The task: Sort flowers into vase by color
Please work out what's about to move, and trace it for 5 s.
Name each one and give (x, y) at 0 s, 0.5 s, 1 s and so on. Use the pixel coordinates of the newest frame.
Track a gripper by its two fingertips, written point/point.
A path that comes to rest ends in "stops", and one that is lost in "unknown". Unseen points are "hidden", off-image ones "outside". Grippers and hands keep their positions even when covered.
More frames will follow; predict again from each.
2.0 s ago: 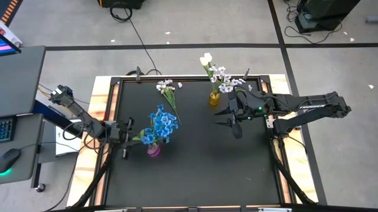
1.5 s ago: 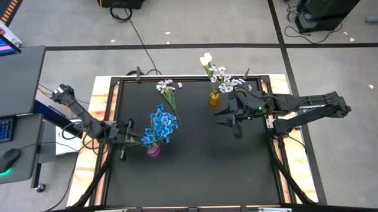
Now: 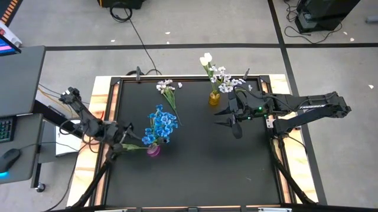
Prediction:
left gripper: (142, 139)/(135, 150) (141, 140)/(133, 150) (140, 141)/(131, 151) (139, 137)/(131, 146) (137, 115)/(138, 121) (127, 96)/(131, 99) (124, 87)/(130, 90) (133, 82)/(138, 87) (148, 77)/(148, 87) (158, 79)/(158, 90) (165, 82)/(165, 94)

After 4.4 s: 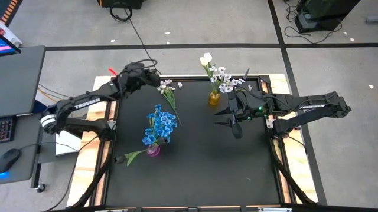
white blossom bunch with long leaves: (169, 97) (169, 97) (169, 97) (169, 97) (168, 98) (167, 99) (167, 99) (174, 93) (184, 86) (187, 77) (188, 73)
left gripper: (157, 78)/(157, 89) (164, 82)/(163, 93) (167, 86)/(166, 97) (170, 91)/(167, 101) (169, 94)/(167, 100) (168, 96)/(167, 99) (168, 97)/(167, 99) (175, 94)/(174, 96) (184, 91)/(184, 93) (188, 84)/(188, 86) (189, 78)/(190, 80)

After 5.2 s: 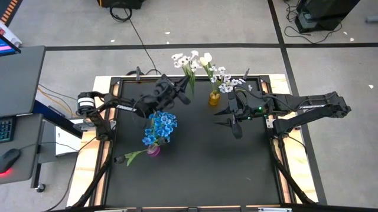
white blossom bunch with long leaves: (188, 71) (191, 70) (194, 68) (198, 80) (198, 85) stops
left gripper: (190, 75)/(191, 77) (192, 75)/(193, 77) (196, 74)/(196, 76) (197, 88)/(198, 89) (198, 92)/(198, 94) stops
right gripper: (214, 114)/(214, 122) (214, 114)/(214, 122) (214, 114)/(214, 122) (214, 114)/(214, 122) (213, 112)/(213, 121) (211, 106)/(211, 116) (207, 97)/(207, 107) (202, 95)/(201, 104) (201, 96)/(200, 103) (200, 100)/(200, 103) (199, 102)/(199, 103)

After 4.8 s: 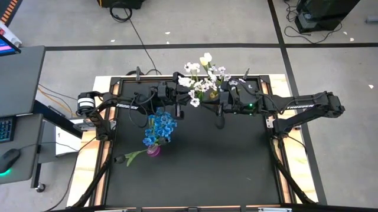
white blossom bunch with long leaves: (196, 85) (199, 86) (201, 89) (198, 86) (198, 85) (199, 83) (223, 85) (225, 77) (222, 70) stops
left gripper: (196, 93)/(197, 95) (196, 93)/(197, 95) (196, 93)/(197, 95) (196, 93)/(197, 95) (196, 92)/(197, 95) (198, 87)/(198, 96) (214, 90)/(211, 99) (214, 85)/(212, 94) (216, 85)/(214, 94) stops
right gripper: (200, 101)/(200, 103) (197, 102)/(197, 104) (196, 99)/(196, 104) (196, 97)/(196, 104) (197, 101)/(197, 103) (200, 100)/(200, 102) (211, 98)/(211, 100) (218, 95)/(218, 96) (219, 91)/(219, 93) (217, 92)/(217, 94) (216, 93)/(216, 95)

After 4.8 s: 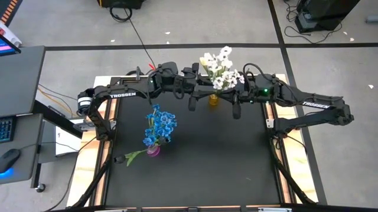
white blossom bunch with long leaves: (221, 71) (218, 73) (214, 74) (212, 73) (208, 74) (208, 74) (208, 74) (210, 75) (212, 81) (210, 82) (205, 83)
left gripper: (216, 85)/(216, 92) (214, 84)/(214, 90) (212, 83)/(212, 88) (210, 83)/(210, 86) (210, 83)/(210, 85) (209, 83)/(209, 85) (209, 83)/(209, 85) (210, 84)/(210, 86) (210, 86)/(210, 88) (208, 85)/(207, 87) (204, 84)/(203, 86)
right gripper: (217, 93)/(217, 95) (215, 93)/(215, 95) (214, 93)/(214, 95) (214, 92)/(214, 93) (211, 93)/(211, 95) (211, 94)/(211, 96) (211, 94)/(211, 96) (212, 93)/(212, 96) (223, 87)/(222, 94) (231, 84)/(229, 93) (232, 84)/(230, 93)

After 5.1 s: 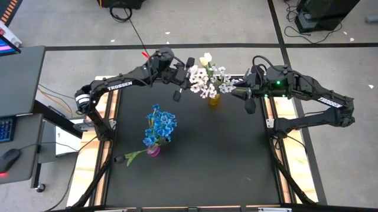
white blossom bunch with long leaves: (204, 84) (211, 84) (216, 84) (217, 85) (218, 85) (218, 86) (217, 84) stops
left gripper: (203, 84)/(203, 86) (209, 86)/(208, 88) (213, 87)/(213, 89) (214, 88)/(213, 90) (214, 88)/(214, 90) (214, 88)/(214, 90) (214, 87)/(213, 88) (213, 87)/(213, 89) (213, 84)/(212, 90) (212, 81)/(209, 93) (204, 80)/(201, 93)

